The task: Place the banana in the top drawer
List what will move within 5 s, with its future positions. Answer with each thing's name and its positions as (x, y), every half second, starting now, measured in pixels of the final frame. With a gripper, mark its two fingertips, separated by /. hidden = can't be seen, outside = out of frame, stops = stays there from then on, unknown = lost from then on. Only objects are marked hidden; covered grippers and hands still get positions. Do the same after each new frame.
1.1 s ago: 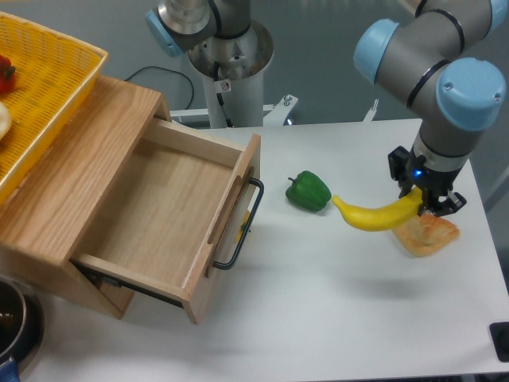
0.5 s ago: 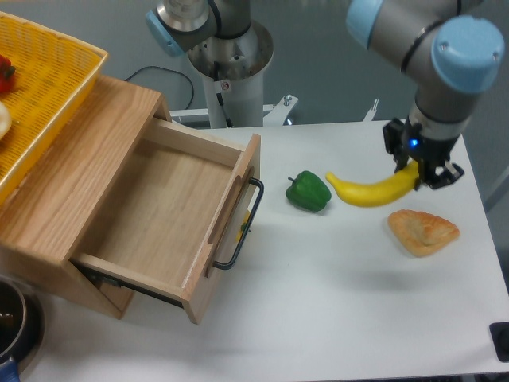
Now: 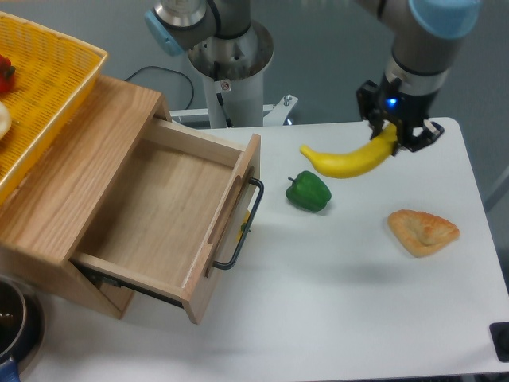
yellow banana: (353, 160) (309, 135) (258, 135) (228, 153) (197, 171) (172, 188) (168, 201) (164, 214) (161, 225) (161, 232) (164, 225)
gripper: (394, 147)/(380, 138) (349, 123)/(334, 114) (295, 118)/(279, 110) (238, 122)/(221, 115) (212, 147)/(195, 140) (213, 167)/(195, 160) (216, 184)/(198, 178) (209, 194)/(190, 188) (200, 201)/(180, 194) (198, 202)/(173, 193) (196, 203)/(166, 192)

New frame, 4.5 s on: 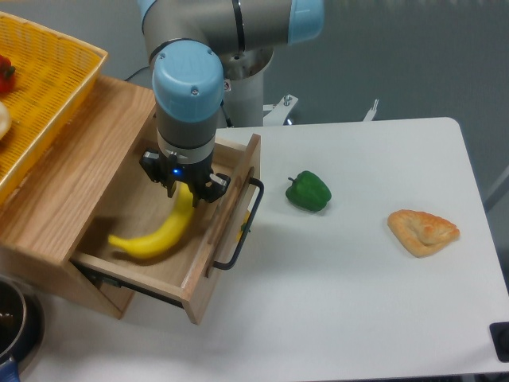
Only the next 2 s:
yellow banana: (161, 232) (164, 225) (165, 220) stops
gripper: (198, 202)/(173, 193) (196, 203)/(166, 192) (200, 199)/(157, 183) (219, 194)/(165, 176) (299, 212)/(245, 195)

